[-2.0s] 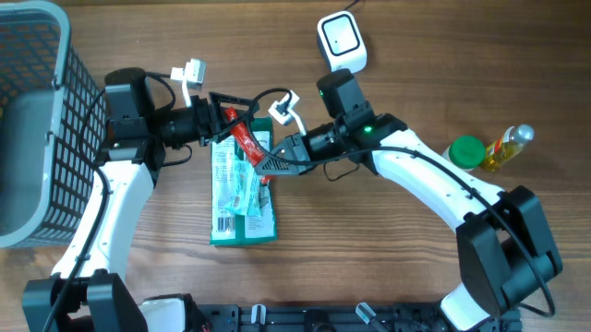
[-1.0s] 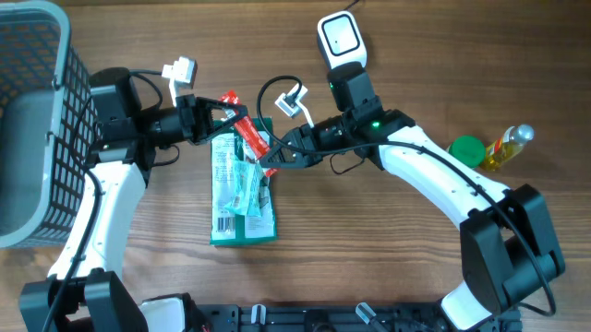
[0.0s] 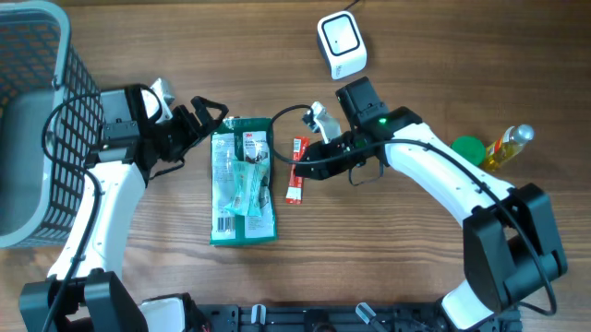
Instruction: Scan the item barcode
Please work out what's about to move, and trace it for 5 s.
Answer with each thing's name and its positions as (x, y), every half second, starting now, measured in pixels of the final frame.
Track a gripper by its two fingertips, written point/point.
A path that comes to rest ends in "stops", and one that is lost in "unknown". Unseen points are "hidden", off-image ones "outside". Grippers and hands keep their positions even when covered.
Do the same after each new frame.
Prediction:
red stick sachet: (297, 170) (297, 170) (297, 170) (297, 170) (297, 170) (299, 171) (303, 176) (303, 174) (301, 176) (293, 188) (307, 161)
robot's left gripper: (197, 134)/(224, 111) (186, 139)/(216, 116) (162, 141)/(200, 123) stops
robot's right gripper: (296, 172)/(304, 170) (294, 179)/(309, 181) (296, 181)/(305, 182) (290, 182)/(294, 182) (292, 181)/(293, 181) (297, 187)/(297, 187) (303, 188)/(316, 184) (306, 196)/(317, 193) (306, 191)/(307, 191) (304, 197)/(305, 196) (320, 210)/(320, 209)

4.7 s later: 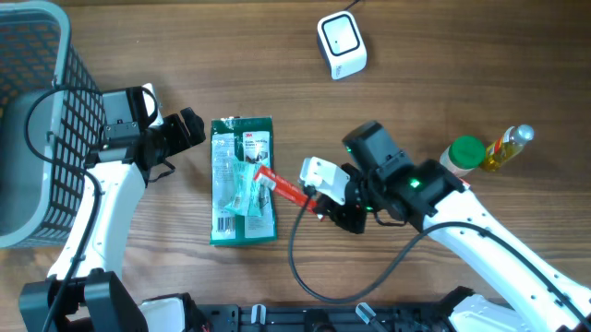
red stick sachet: (290, 193) (319, 140) (340, 77) (355, 25) (357, 30) (360, 36) (368, 73) (379, 141) (388, 182) (395, 180) (399, 181)
robot's right gripper: (316, 209)/(316, 208) (336, 173)/(337, 171) (392, 51)/(392, 50) (369, 51)/(369, 50) (364, 76)/(364, 75) (359, 78)/(359, 77) (383, 120)/(384, 119) (381, 199)/(401, 194) (364, 172)/(367, 172) (381, 169)/(381, 169) (380, 180)/(385, 180)

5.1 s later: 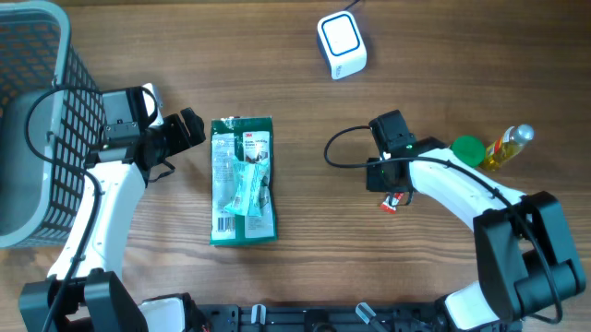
red stick sachet: (400, 181) (405, 181) (413, 182) stops
small teal packet: (246, 188) (246, 188) (246, 188) (246, 188) (258, 173) (304, 167) (308, 167) (312, 168) (315, 169) (314, 168) (310, 167)
robot's right gripper: (381, 185)/(385, 185) (400, 197)/(401, 197) (380, 170)/(385, 172) (243, 178)/(264, 175) (261, 175)/(263, 175) (309, 163)/(324, 166) (308, 151)/(309, 151) (293, 173)/(293, 173) (338, 171)/(338, 171) (323, 187)/(323, 187) (312, 164)/(312, 164)

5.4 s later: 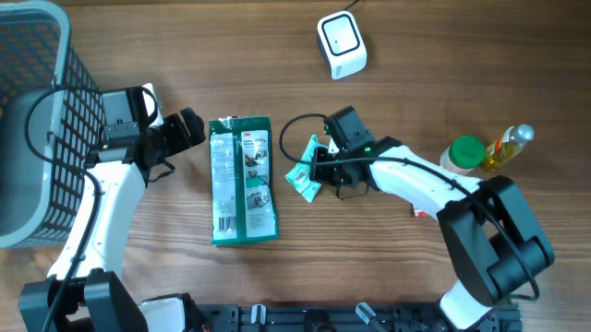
robot's left gripper: (160, 141)/(199, 124) (160, 141)/(199, 124) (160, 141)/(199, 124) (160, 141)/(199, 124) (160, 141)/(199, 124) (160, 141)/(199, 124) (159, 129)/(198, 113) (229, 140)/(236, 136) (293, 169)/(293, 169) (292, 168)/(292, 168) (288, 166)/(288, 166)
robot's right gripper: (313, 175)/(313, 175) (306, 166)/(306, 166) (304, 167)/(309, 168) (295, 164)/(298, 164) (286, 180)/(288, 180) (314, 159)/(317, 159) (325, 157)/(328, 158) (331, 147)/(332, 147) (330, 157)/(330, 157) (330, 155)/(330, 155) (322, 165)/(322, 165)

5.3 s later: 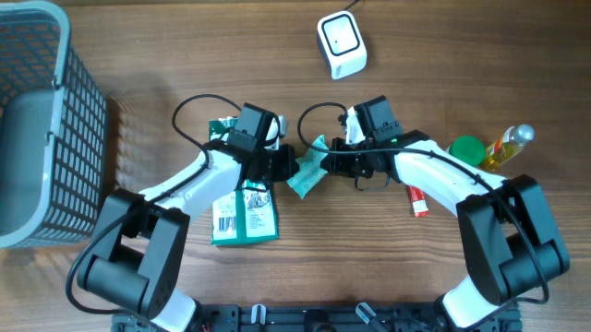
robot's left gripper: (296, 168)/(296, 168) (292, 168)/(292, 168) (284, 163)/(284, 163) (286, 170)/(286, 170) (301, 191)/(301, 191) (289, 172)/(289, 172) (293, 159)/(294, 159) (285, 156)/(287, 155) (302, 172)/(303, 172) stops
robot's right gripper: (322, 165)/(322, 165) (330, 168)/(330, 168) (339, 170)/(340, 170) (342, 169)/(342, 170) (342, 170)/(342, 170) (336, 169)/(348, 173) (333, 168)/(351, 174) (331, 167)/(353, 173) (337, 152)/(367, 157) (318, 144)/(335, 148) (318, 150)/(324, 152)

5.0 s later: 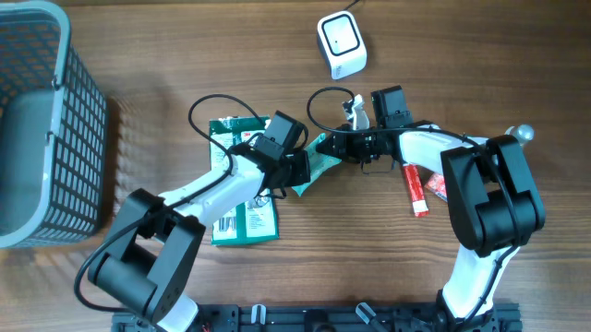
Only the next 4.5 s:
small teal packet: (315, 164) (312, 166) (311, 168) (310, 168) (308, 168) (307, 165) (308, 161) (317, 172) (352, 83) hidden
robot's left gripper: (299, 173)/(302, 172) (292, 170)/(295, 170) (292, 172)/(295, 171) (292, 171)/(295, 171) (259, 151)/(264, 149) (197, 153)/(235, 137) stops
robot's right gripper: (318, 150)/(324, 152) (310, 153)/(325, 160) (324, 163)/(332, 168) (317, 165)/(323, 168) (317, 167)/(321, 169) (317, 167)/(321, 169) (324, 158)/(327, 158) (336, 170)/(338, 169) (378, 80)/(381, 79) (361, 45)/(363, 43)

